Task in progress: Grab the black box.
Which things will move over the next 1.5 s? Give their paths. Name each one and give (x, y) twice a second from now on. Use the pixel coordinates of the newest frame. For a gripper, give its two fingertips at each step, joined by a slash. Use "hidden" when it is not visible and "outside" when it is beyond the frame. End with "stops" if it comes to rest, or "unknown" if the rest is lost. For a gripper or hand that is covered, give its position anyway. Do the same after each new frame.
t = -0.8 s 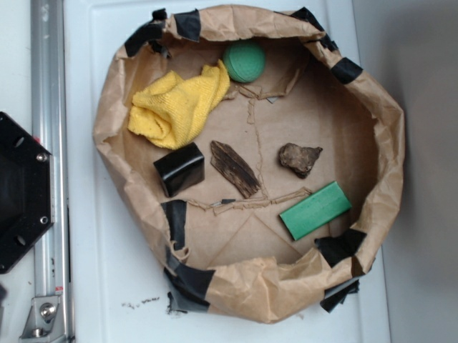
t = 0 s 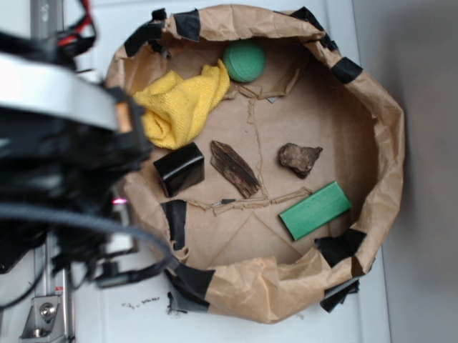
black robot gripper: (54, 175)/(114, 197) (78, 163)/(135, 188) (131, 156)/(186, 183) (162, 163)/(221, 192)

